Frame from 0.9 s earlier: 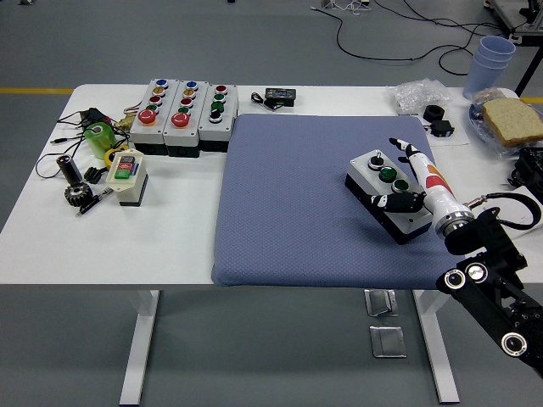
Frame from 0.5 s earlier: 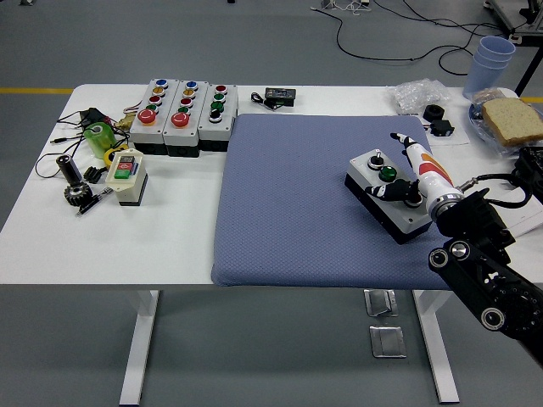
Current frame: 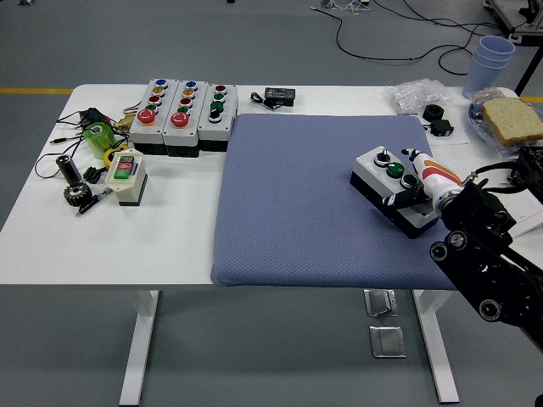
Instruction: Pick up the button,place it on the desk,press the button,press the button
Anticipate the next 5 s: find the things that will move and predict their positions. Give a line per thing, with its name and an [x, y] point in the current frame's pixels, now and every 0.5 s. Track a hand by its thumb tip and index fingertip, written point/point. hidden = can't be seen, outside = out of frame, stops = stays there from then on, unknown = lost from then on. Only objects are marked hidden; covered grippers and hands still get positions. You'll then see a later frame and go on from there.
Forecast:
grey four-button control box: [395, 192] [398, 189] [385, 170] [344, 173] [326, 216] [335, 220] stops
white five-fingered robot hand: [384, 203]/[402, 152] [395, 212]/[412, 163] [385, 196]/[397, 142] [353, 204]/[350, 143] [339, 241]/[322, 185] [344, 245]/[322, 184] [349, 215]/[338, 139] [363, 210]/[361, 161] [362, 227]/[366, 196] [364, 237]/[370, 206] [357, 229]/[363, 199]

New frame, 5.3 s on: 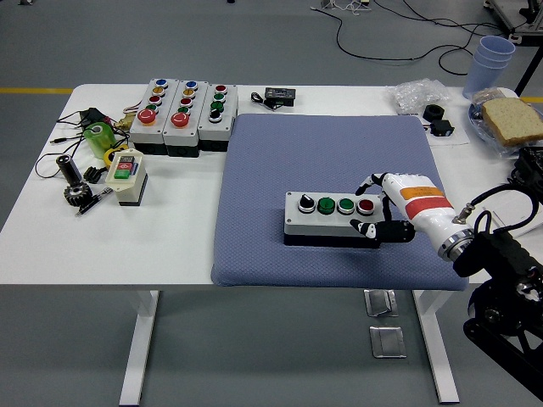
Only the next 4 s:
white five-fingered robot hand: [350, 222]/[356, 193] [342, 232]/[348, 204] [342, 232]/[348, 205] [359, 205]/[366, 181] [402, 153]/[409, 134] [458, 158]/[445, 135] [484, 172]/[457, 144] [488, 177]/[462, 150] [493, 181]/[468, 155]

